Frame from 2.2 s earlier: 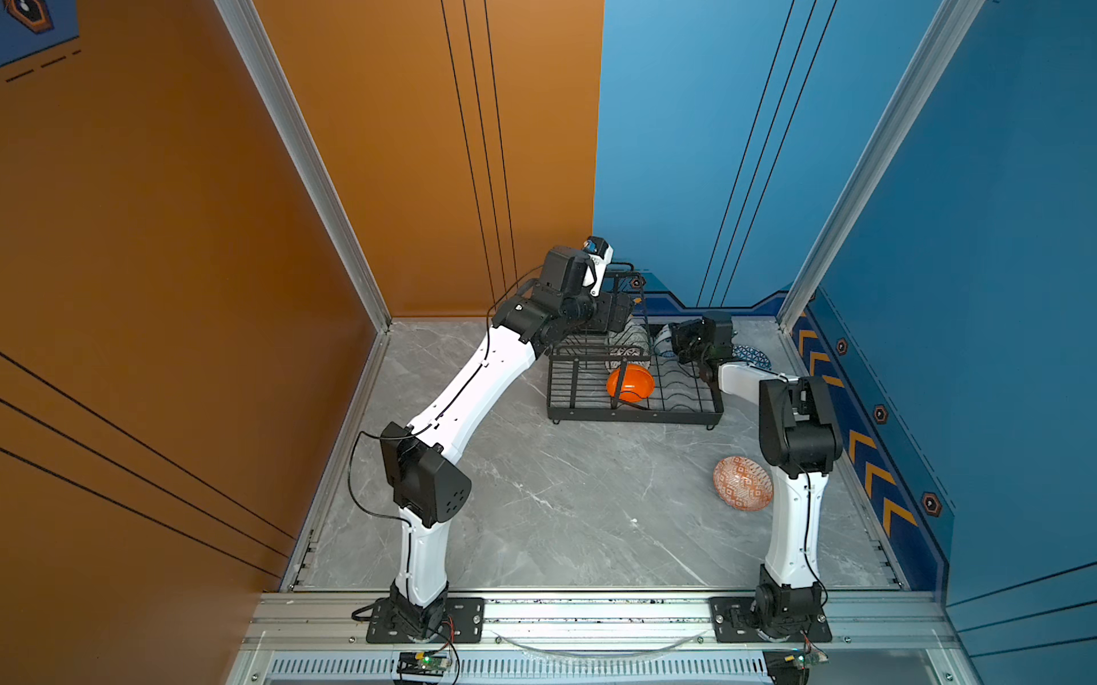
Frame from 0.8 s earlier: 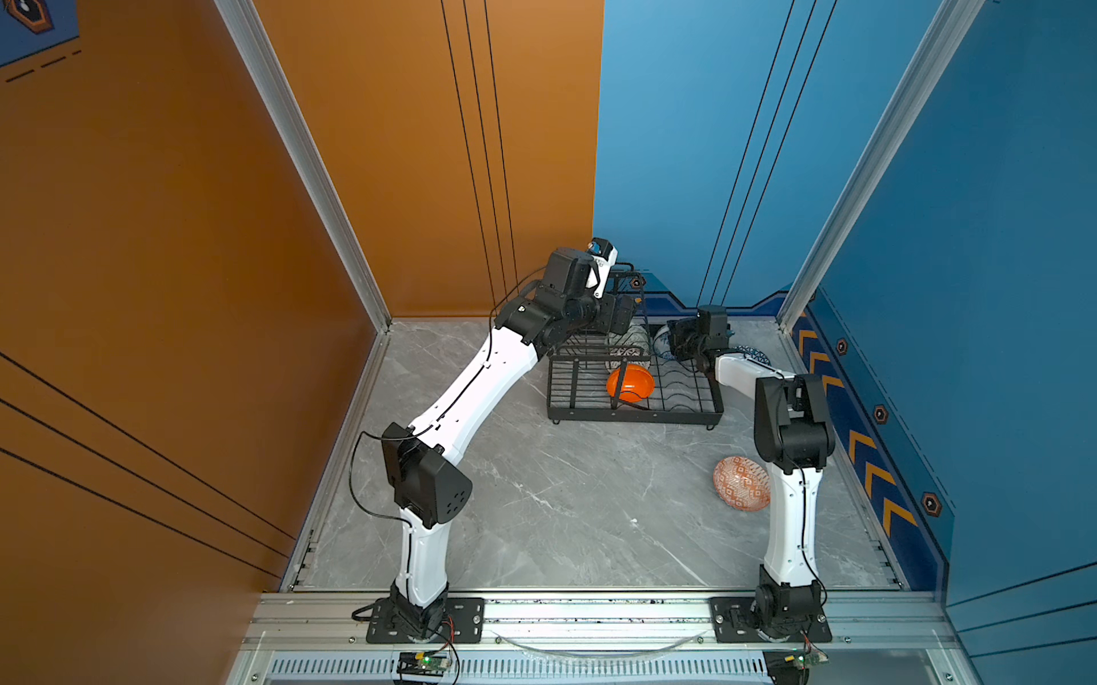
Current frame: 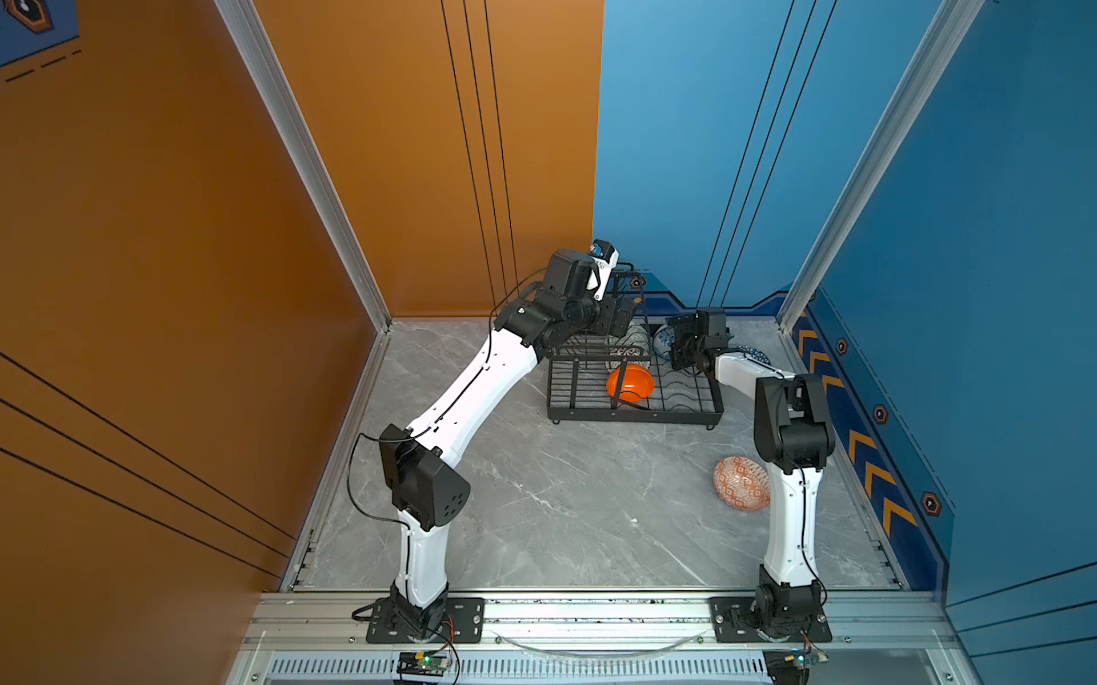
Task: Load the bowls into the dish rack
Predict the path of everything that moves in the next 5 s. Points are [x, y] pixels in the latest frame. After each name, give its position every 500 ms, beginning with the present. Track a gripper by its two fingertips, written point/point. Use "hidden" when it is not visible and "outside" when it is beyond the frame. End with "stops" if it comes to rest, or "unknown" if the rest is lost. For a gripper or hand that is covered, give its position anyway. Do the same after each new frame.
dark blue geometric patterned bowl: [747, 363] [747, 363] [747, 363] [747, 363] [747, 363] [747, 363] [743, 362] [744, 351] [754, 319] [728, 294] [675, 259]
robot's left gripper: [593, 295]/[634, 310] [589, 296]/[631, 312] [588, 284]/[630, 301] [589, 285]/[632, 302] [591, 291]/[633, 310] [592, 291]/[635, 310] [591, 291]/[634, 310] [573, 283]/[617, 299] [551, 282]/[595, 292] [525, 287]/[569, 288] [502, 293]/[544, 285]
robot's right gripper: [668, 319]/[671, 350] [684, 290]/[686, 327] [755, 309]/[769, 347] [754, 362]/[771, 392] [745, 376]/[760, 398] [746, 380]/[757, 395] [748, 380]/[752, 386] [753, 371]/[755, 373] [762, 339]/[763, 341] [735, 327]/[737, 329] [702, 267]/[704, 269]

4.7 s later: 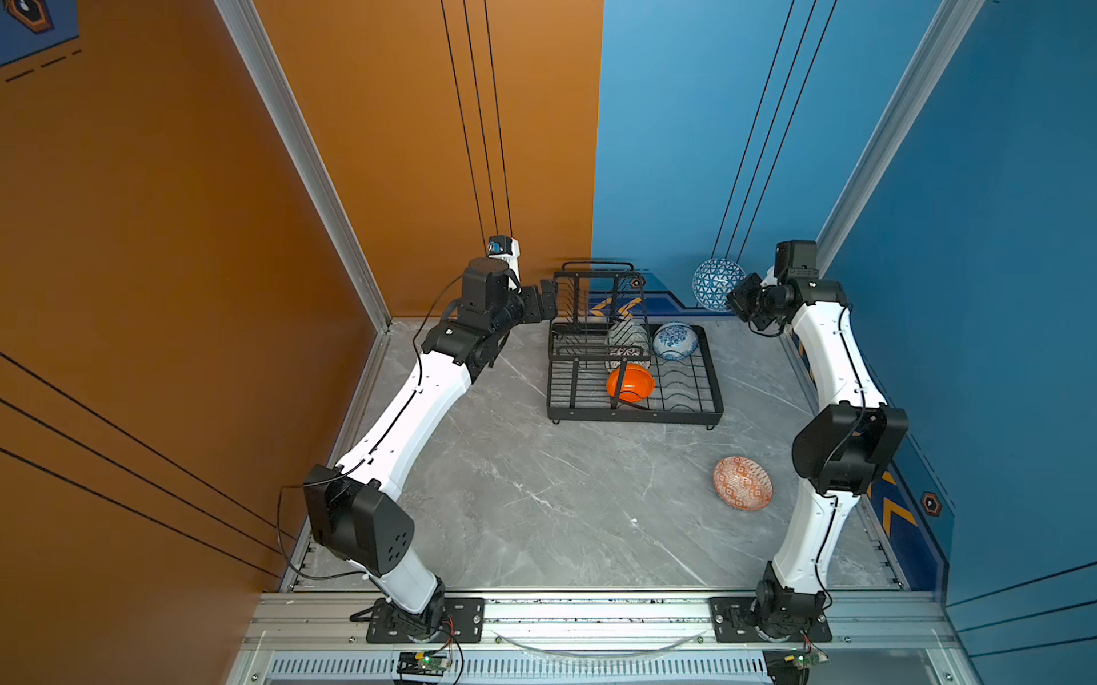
dark blue geometric patterned bowl: [718, 284] [646, 241] [566, 288] [529, 333] [523, 391] [544, 450] [562, 479] stops
robot's left gripper: [513, 289]/[557, 287] [475, 299]/[514, 284] [455, 324]/[490, 301] [440, 350]/[469, 321] [437, 372]/[465, 340] [441, 403]/[466, 369] [456, 444]/[477, 406] [473, 474]/[495, 436] [481, 485]/[507, 448] [501, 490]/[535, 463] [516, 490]/[546, 475]
robot's right gripper: [728, 303]/[730, 305] [653, 256]/[655, 258] [575, 297]/[577, 298] [544, 334]/[546, 334] [529, 390]/[532, 390] [560, 442]/[562, 441] [583, 470]/[585, 468] [579, 470]/[581, 468] [571, 468]/[582, 459] [561, 460]/[591, 435] [578, 441]/[616, 412]

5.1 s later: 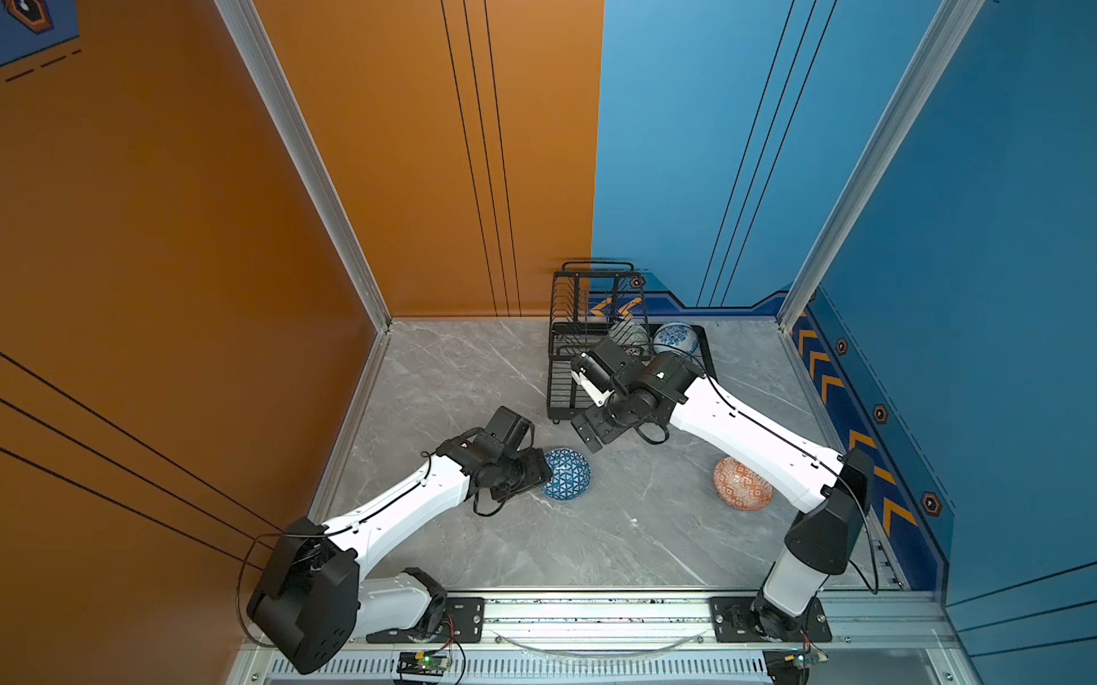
dark blue geometric patterned bowl: [564, 473] [564, 473] [565, 473] [557, 458] [502, 376] [488, 312] [532, 274] [565, 261] [561, 259] [568, 261] [586, 254]
robot's left gripper: [523, 487]/[551, 475] [528, 490]/[549, 483] [536, 484]/[550, 479] [542, 484]/[545, 483] [491, 405]/[493, 403] [452, 310]/[454, 309] [492, 260]/[495, 259] [535, 259]/[538, 259] [537, 259]/[540, 259] [541, 266]/[544, 266] [536, 263]/[568, 263]
robot's right gripper: [583, 436]/[621, 408] [623, 407]/[668, 388] [672, 362]/[722, 368] [676, 357]/[722, 371] [654, 307]/[693, 329] [599, 238]/[619, 274] [559, 215]/[566, 257] [561, 218]/[562, 255] [566, 229]/[566, 249] [565, 238]/[565, 240] [588, 231]/[588, 233]

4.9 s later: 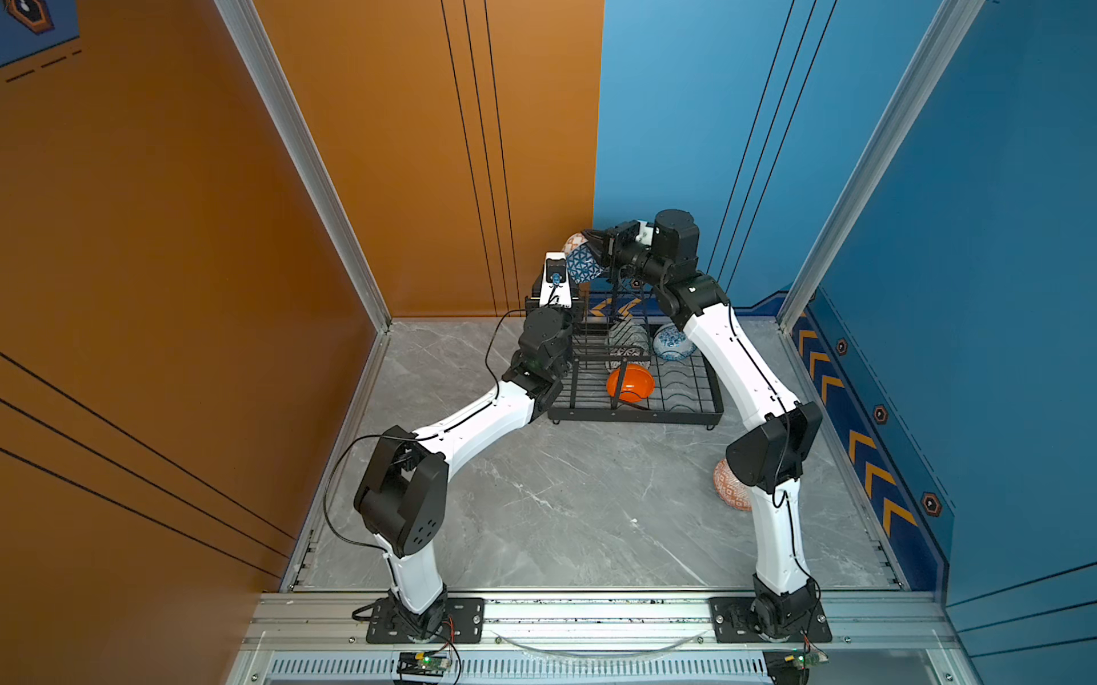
dark blue geometric patterned bowl: [583, 257] [598, 245] [665, 252] [681, 289] [683, 327] [675, 348] [672, 353] stops
robot's left gripper: [544, 265]/[563, 265] [520, 260]/[572, 256] [565, 261]/[611, 266] [590, 285]/[632, 298] [593, 291]/[633, 309] [599, 297]/[639, 317] stops
robot's right gripper: [583, 232]/[582, 235] [601, 220]/[601, 222] [667, 230]/[667, 232] [700, 285]/[700, 287] [696, 313]/[696, 315] [679, 330]/[679, 332] [674, 336]/[674, 337] [669, 341]/[669, 343] [667, 337]/[668, 339] [665, 337]/[665, 338] [668, 346]/[669, 347]

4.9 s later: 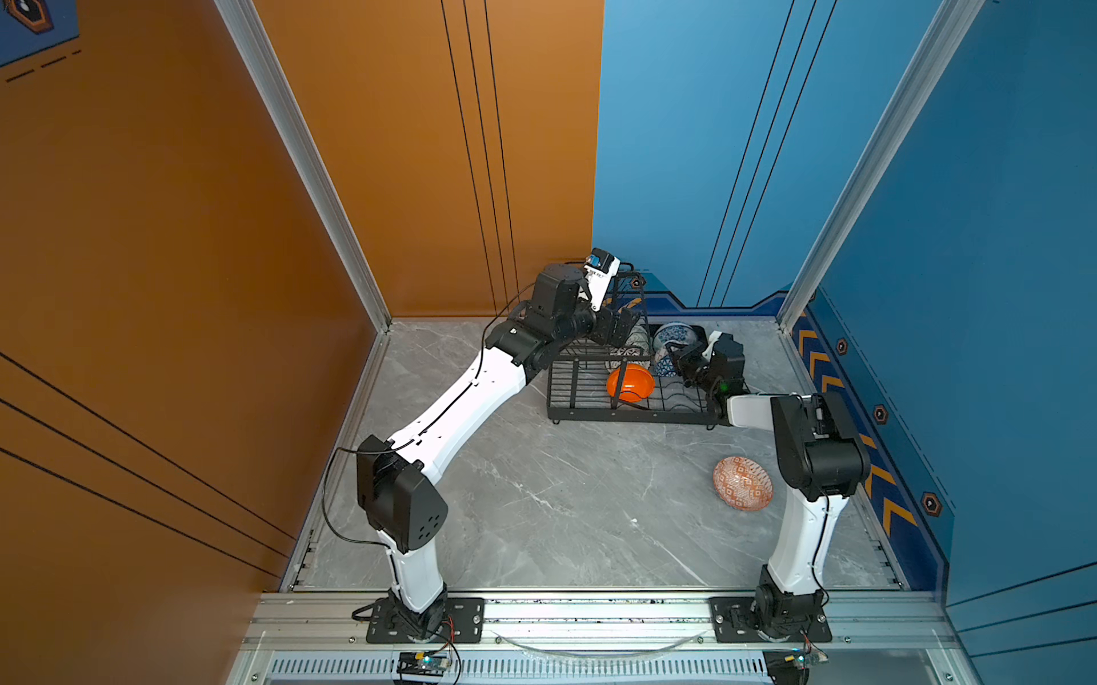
robot's left gripper: [600, 296]/[639, 316] [600, 297]/[640, 316] [604, 298]/[644, 318] [605, 299]/[644, 319] [605, 299]/[645, 319] [604, 298]/[644, 318] [603, 297]/[644, 317] [614, 300]/[654, 322] [638, 315]/[676, 340] [664, 333]/[701, 362] [666, 336]/[702, 368]
robot's right gripper: [668, 345]/[668, 347] [671, 350]/[672, 351] [674, 354]/[674, 355] [672, 356]/[674, 362] [671, 354]/[676, 367] [670, 344]/[682, 370] [681, 334]/[696, 366] [716, 345]/[736, 379] [717, 408]/[747, 443] [710, 449]/[740, 479] [707, 459]/[731, 479]

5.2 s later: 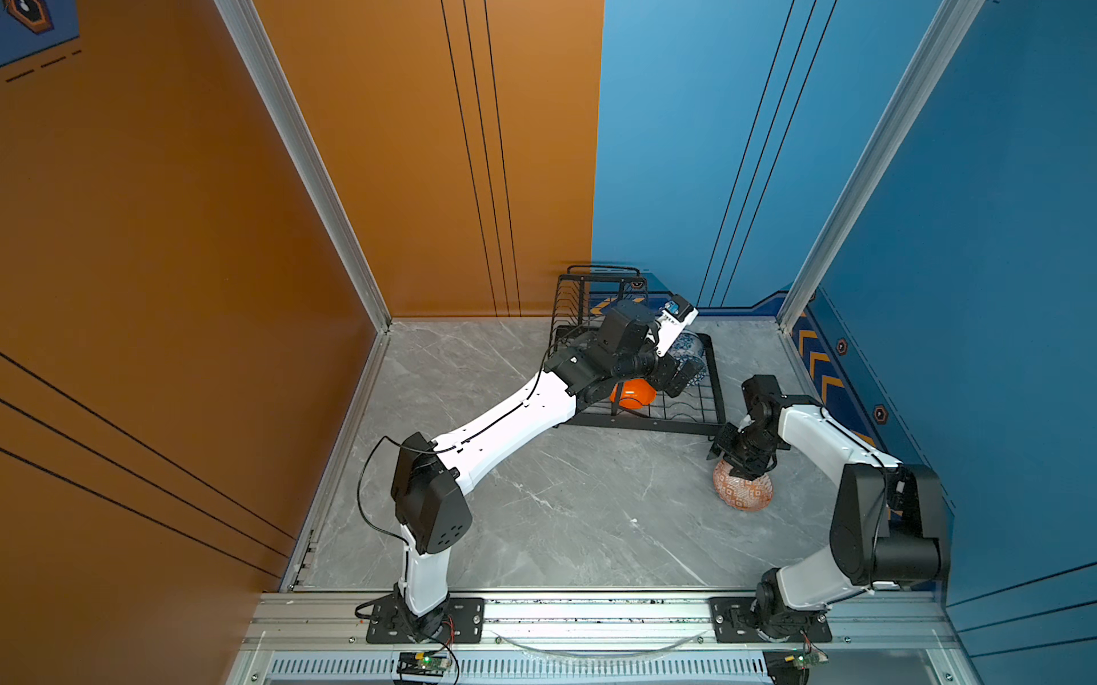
red and white patterned bowl: [742, 483] [744, 483] [739, 466] [692, 452] [631, 453] [568, 458] [548, 458] stops
robot's left gripper: [665, 335]/[701, 367] [656, 329]/[692, 360] [622, 309]/[663, 332] [531, 313]/[574, 310] [455, 363]/[486, 335] [422, 438]/[436, 397] [423, 458]/[432, 416] [433, 462]/[442, 420] [453, 471]/[463, 430] [492, 488]/[517, 456] [514, 469]/[535, 453]
robot's right gripper: [708, 458]/[729, 473] [713, 467]/[726, 473] [709, 457]/[712, 458] [661, 449]/[663, 449] [601, 458]/[604, 457] [535, 470]/[537, 469] [525, 475]/[530, 471] [519, 480]/[534, 465] [529, 455]/[564, 424] [563, 430]/[606, 404] [620, 381]/[670, 379]

